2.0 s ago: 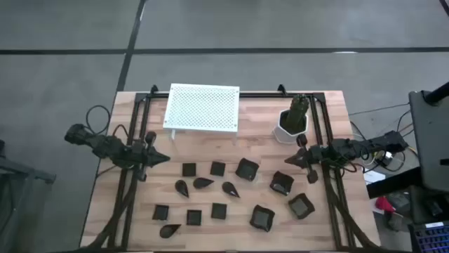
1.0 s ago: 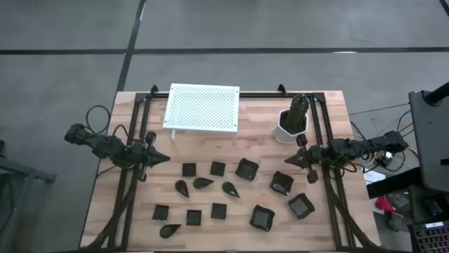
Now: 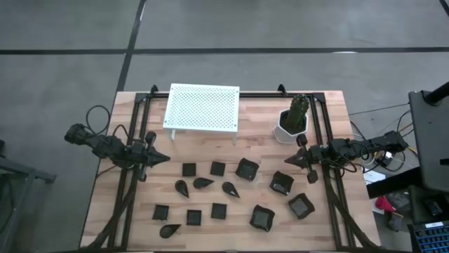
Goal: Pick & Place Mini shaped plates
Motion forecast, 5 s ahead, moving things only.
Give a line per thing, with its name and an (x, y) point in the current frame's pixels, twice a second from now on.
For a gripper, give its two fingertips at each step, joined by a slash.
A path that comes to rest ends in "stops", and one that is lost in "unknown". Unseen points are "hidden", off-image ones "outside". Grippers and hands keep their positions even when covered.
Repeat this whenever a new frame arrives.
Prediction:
black wavy-edged mini plate: (281, 183) (281, 183) (281, 183) (281, 183) (281, 183) (281, 183) (281, 183) (281, 183) (281, 182) (273, 174) (258, 162)
robot's right gripper: (286, 161)/(286, 161) (286, 161)/(286, 161) (286, 156)/(286, 156) (286, 155)/(286, 155) (277, 171)/(277, 170) (270, 194)/(271, 190) (278, 200)/(280, 196) (280, 198)/(281, 195) (280, 196)/(281, 192) (279, 193)/(279, 193) (266, 189)/(266, 189)

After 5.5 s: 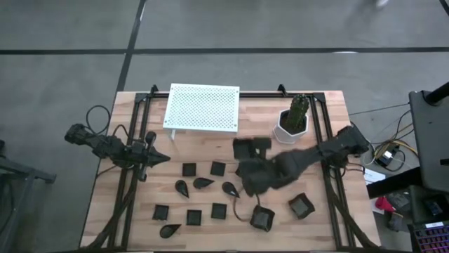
black wavy-edged mini plate: (243, 149) (237, 128) (231, 106) (228, 98) stops
robot's right gripper: (247, 159)/(247, 159) (239, 125)/(239, 125) (232, 109)/(232, 109) (230, 108)/(230, 108) (228, 108)/(228, 108) (229, 108)/(229, 107) (226, 112)/(226, 108) (227, 131)/(227, 129) (232, 157)/(232, 157) (245, 181)/(245, 181) (263, 192)/(263, 192)

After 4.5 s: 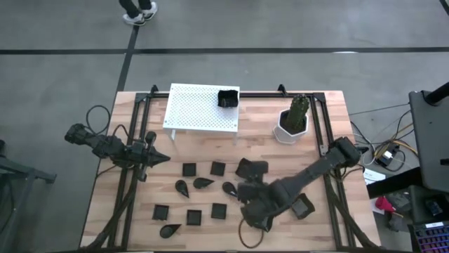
black wavy-edged mini plate: (301, 206) (301, 206) (301, 206) (301, 206) (301, 206) (301, 206) (301, 206) (299, 204) (295, 201) (285, 193) (264, 169)
robot's right gripper: (245, 181)/(245, 181) (263, 192)/(263, 192) (279, 203)/(279, 203) (286, 212)/(286, 212) (290, 217)/(295, 215) (291, 216)/(296, 214) (292, 215)/(296, 214) (293, 215)/(294, 215) (293, 215)/(293, 215) (282, 204)/(282, 204) (264, 183)/(264, 183)

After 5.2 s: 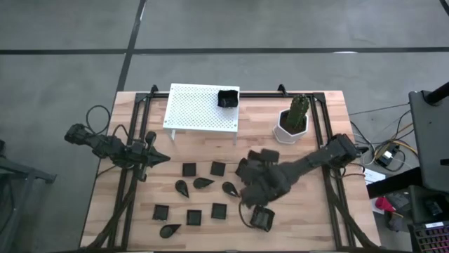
black wavy-edged mini plate: (257, 161) (250, 137) (246, 111) (235, 91) (232, 85) (230, 87) (229, 90) (229, 91) (228, 93) stops
robot's right gripper: (257, 173)/(257, 173) (249, 142)/(249, 142) (250, 117)/(250, 117) (236, 101)/(236, 101) (233, 95)/(233, 95) (230, 99)/(230, 99) (229, 102)/(229, 102) (230, 102)/(230, 102) (229, 103)/(230, 102) (225, 108)/(226, 103) (228, 129)/(228, 126)

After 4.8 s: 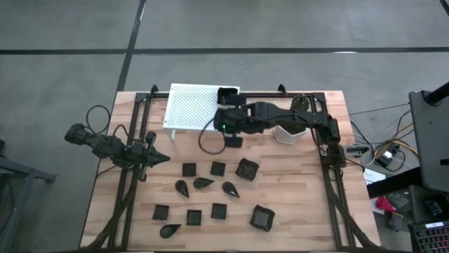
robot's right gripper: (226, 121)/(227, 117) (228, 144)/(228, 144) (239, 168)/(239, 168) (250, 192)/(250, 192) (262, 205)/(262, 205) (262, 217)/(262, 217) (253, 227)/(253, 227) (255, 233)/(257, 229) (258, 234)/(260, 228) (260, 232)/(261, 227) (260, 229)/(260, 229)

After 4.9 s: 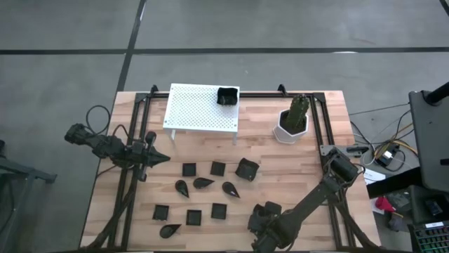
black wavy-edged mini plate: (262, 217) (258, 210) (249, 186) (236, 148) (236, 121) (245, 107) (245, 98) (238, 91) (232, 84) (229, 83) (228, 86)
robot's right gripper: (260, 229)/(260, 228) (260, 222)/(260, 222) (250, 197)/(250, 197) (236, 157)/(236, 157) (237, 130)/(237, 130) (248, 118)/(248, 118) (247, 109)/(247, 109) (239, 103)/(239, 103) (234, 95)/(234, 95) (226, 91)/(226, 91) (227, 98)/(227, 98)

